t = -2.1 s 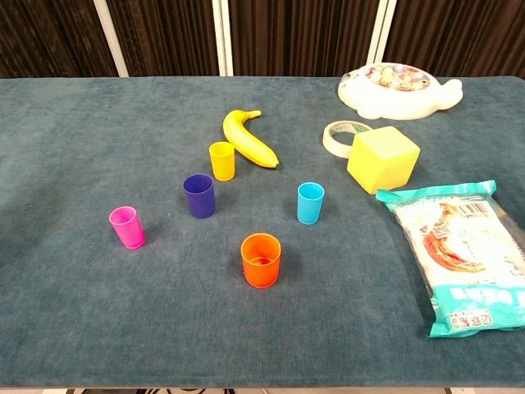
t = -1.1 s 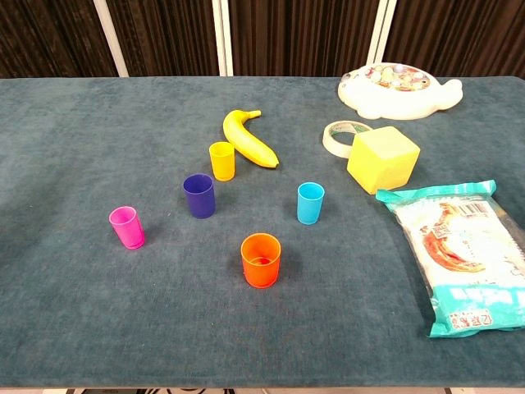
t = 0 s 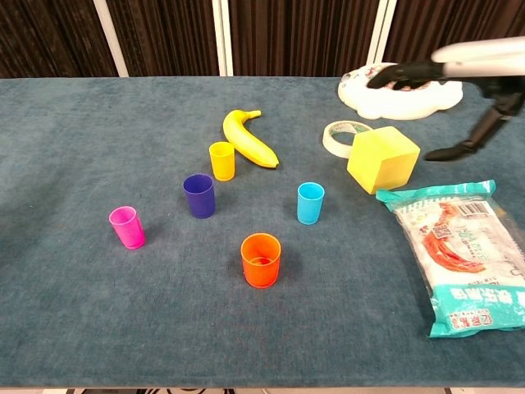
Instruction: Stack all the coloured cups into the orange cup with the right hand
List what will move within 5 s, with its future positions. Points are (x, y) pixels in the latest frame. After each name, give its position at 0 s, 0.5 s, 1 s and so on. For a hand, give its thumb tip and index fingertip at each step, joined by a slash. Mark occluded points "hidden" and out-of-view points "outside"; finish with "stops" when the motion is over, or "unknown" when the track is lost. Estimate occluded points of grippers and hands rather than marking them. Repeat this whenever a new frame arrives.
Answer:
dark blue cup: (199, 195) (199, 195) (199, 195) (199, 195) (199, 195) (198, 195) (196, 189) (224, 159) (274, 157) (278, 184) (272, 207)
five-fingered robot hand: (427, 157)/(368, 85) (297, 173)/(243, 102) (234, 195)/(191, 132) (216, 199)/(185, 155) (210, 198)/(190, 166) (205, 200)/(191, 175) (202, 192)/(190, 169) (231, 162)/(217, 136) (284, 160)/(262, 130) (291, 190)/(265, 157) (283, 215)/(258, 182)

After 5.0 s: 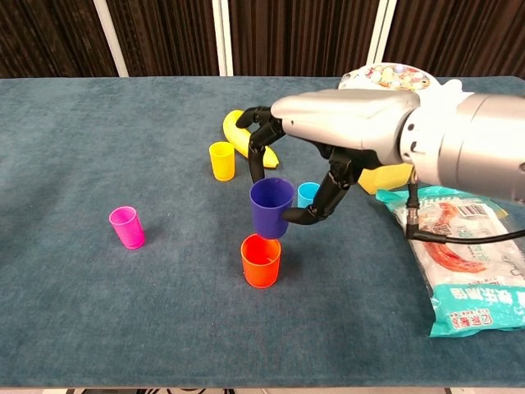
dark blue cup: (272, 207) (258, 219) (260, 224) (264, 231) (265, 245) (262, 259) stops
five-fingered robot hand: (283, 215)/(258, 182) (268, 227)/(245, 195) (272, 233)/(249, 201) (276, 240)/(253, 208) (280, 247)/(246, 200) (280, 224)/(236, 156) (265, 171)/(236, 112) (236, 154)/(219, 109) (221, 161)/(211, 132) (220, 168)/(213, 145) (221, 166)/(215, 145)

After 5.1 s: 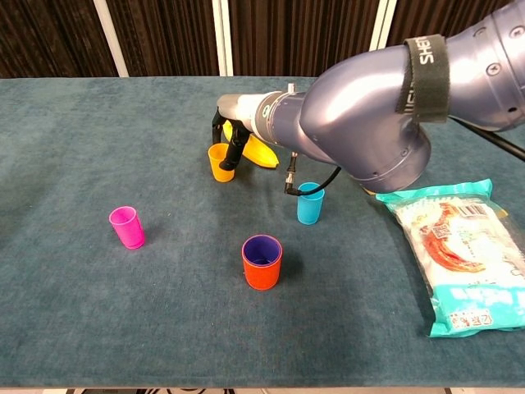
yellow cup: (221, 163) (219, 156) (242, 144) (311, 155) (327, 182) (300, 207) (280, 222) (266, 233) (265, 239) (262, 253) (262, 256)
five-fingered robot hand: (221, 166)/(216, 144) (219, 159)/(214, 138) (244, 147)/(234, 122) (319, 158)/(299, 134) (338, 188)/(313, 163) (311, 215)/(287, 188) (288, 230)/(267, 202) (273, 242)/(253, 212) (271, 247)/(253, 219) (275, 245)/(236, 183) (310, 200)/(277, 144)

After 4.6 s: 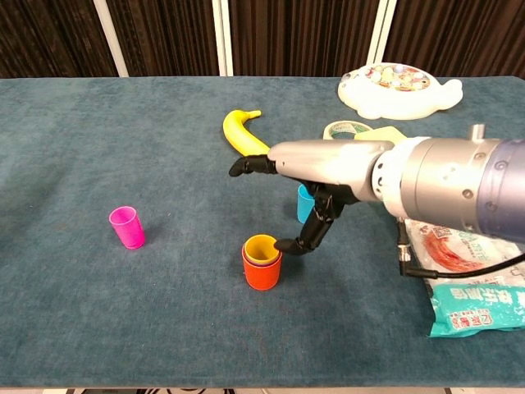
light blue cup: (310, 203) (310, 203) (310, 203) (310, 203) (309, 203) (306, 191) (298, 192) (284, 208) (279, 219) (277, 224) (274, 231)
five-fingered robot hand: (276, 245)/(231, 173) (318, 189)/(289, 137) (326, 202)/(304, 170) (321, 203)/(306, 181) (314, 204)/(303, 184) (310, 193)/(299, 173) (307, 193)/(289, 170) (295, 211)/(272, 186) (289, 224)/(268, 197) (283, 228)/(267, 203) (280, 236)/(263, 210)

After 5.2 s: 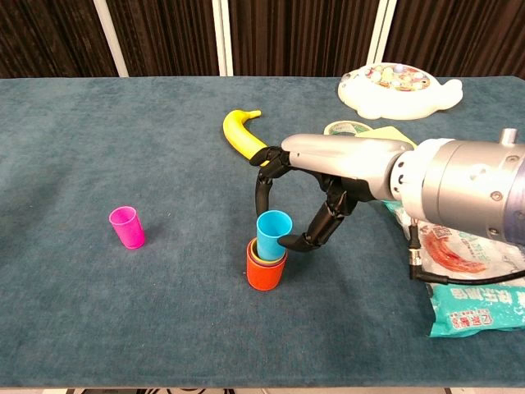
light blue cup: (273, 235) (259, 251) (262, 255) (262, 256) (262, 256) (262, 256) (262, 256) hidden hidden hidden hidden
five-fingered robot hand: (280, 240)/(262, 214) (281, 252)/(253, 218) (268, 224)/(232, 166) (225, 214)/(195, 157) (177, 225)/(155, 176) (147, 232)/(131, 192) (130, 237)/(120, 202) (122, 240)/(116, 209) (122, 236)/(117, 209) (119, 233)/(116, 209) (117, 230)/(116, 210)

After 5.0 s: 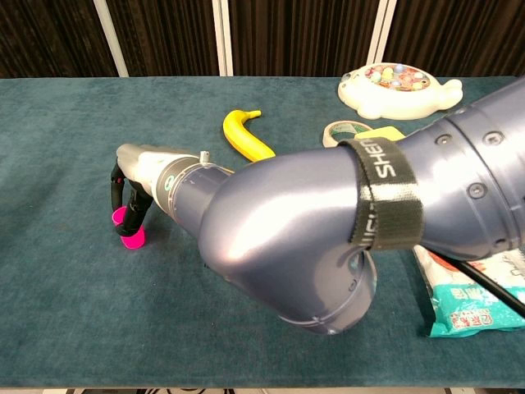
pink cup: (129, 227) (126, 229) (153, 206) (217, 179) (274, 203) (268, 222) (266, 228) (265, 234) (264, 240) (263, 251) (263, 254)
five-fingered robot hand: (117, 230)/(116, 210) (114, 232)/(113, 213) (143, 208)/(140, 188) (212, 179)/(203, 160) (270, 202)/(258, 184) (265, 222)/(253, 204) (261, 229)/(250, 210) (261, 236)/(249, 217) (261, 242)/(247, 222) (264, 243)/(242, 213) (272, 226)/(249, 193)

